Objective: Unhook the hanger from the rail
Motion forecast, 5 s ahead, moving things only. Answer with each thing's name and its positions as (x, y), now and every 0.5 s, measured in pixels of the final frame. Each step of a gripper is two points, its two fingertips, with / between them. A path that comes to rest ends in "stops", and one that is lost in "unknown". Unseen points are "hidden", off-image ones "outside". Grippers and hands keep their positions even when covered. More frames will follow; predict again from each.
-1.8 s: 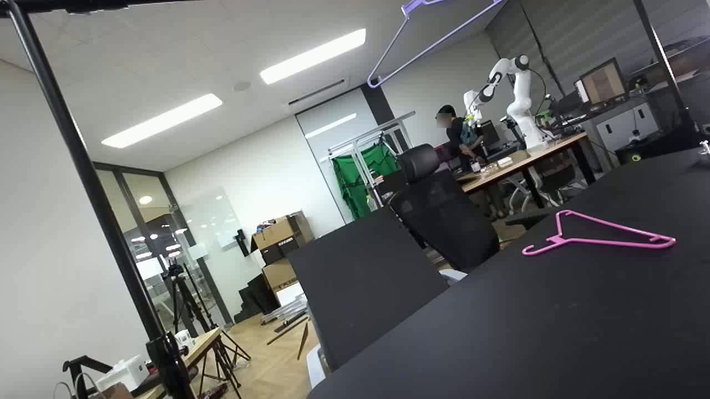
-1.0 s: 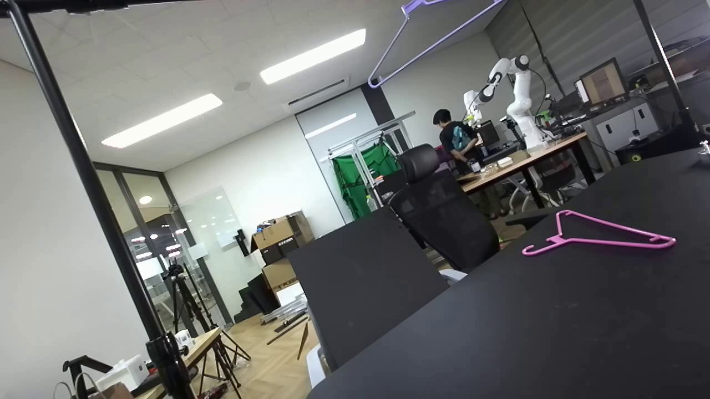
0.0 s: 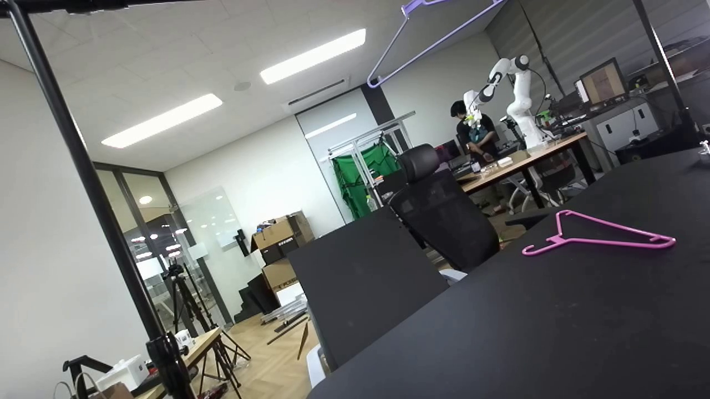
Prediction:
gripper: outside outside outside outside outside outside (446, 5)/outside (425, 10)/(418, 12) (413, 13)/(408, 15) (411, 13)/(410, 13) (414, 7)/(413, 7)

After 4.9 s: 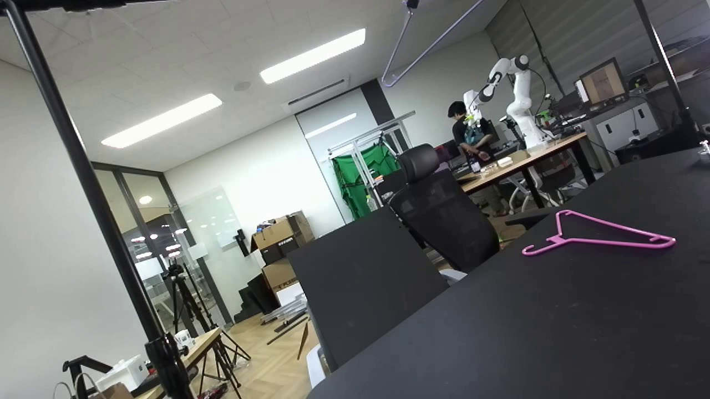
purple plastic hanger: (437, 22) (434, 15) (431, 8) (432, 3) (435, 0) (436, 0) (433, 0) (449, 20) (455, 25) (478, 65) (507, 119)
gripper: (414, 7)/(413, 8) (413, 2)/(412, 2) outside outside outside outside outside outside (433, 6)/(433, 4) (433, 7)/(433, 5) (444, 69)/(444, 67)

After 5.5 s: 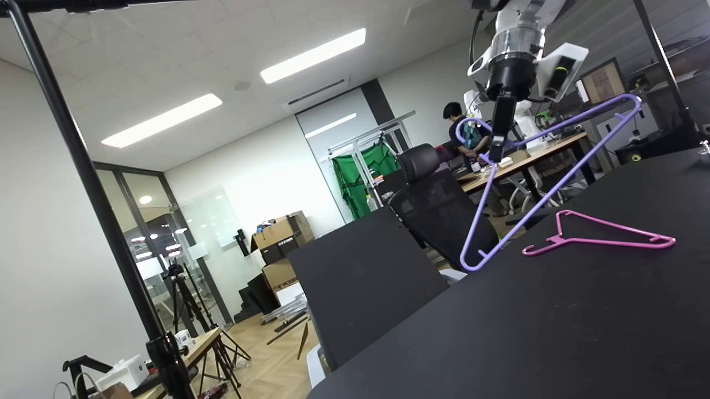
purple plastic hanger: (539, 177) (541, 176) (525, 203) (525, 229) (528, 233) (530, 233) (531, 232) (533, 229) (525, 226) (532, 249) (529, 257)
gripper: (496, 161)/(496, 160) (497, 160)/(498, 159) (484, 184)/(484, 184) (485, 219)/(485, 220) (484, 214)/(484, 215) (491, 221)/(490, 222) (491, 220)/(491, 222) (493, 219)/(492, 220) (486, 216)/(485, 217) (491, 242)/(490, 244) (492, 246)/(488, 259)

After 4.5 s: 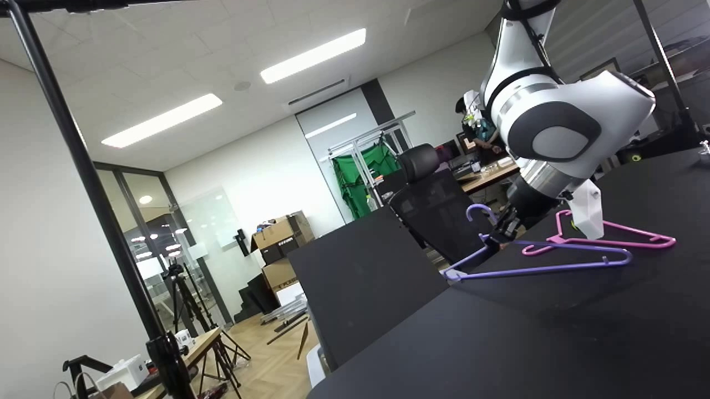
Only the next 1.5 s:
purple plastic hanger: (532, 250) (529, 257) (527, 267) (525, 278)
gripper: (490, 243)/(490, 245) (491, 246)/(487, 259) (478, 227)/(470, 252) (463, 223)/(456, 240)

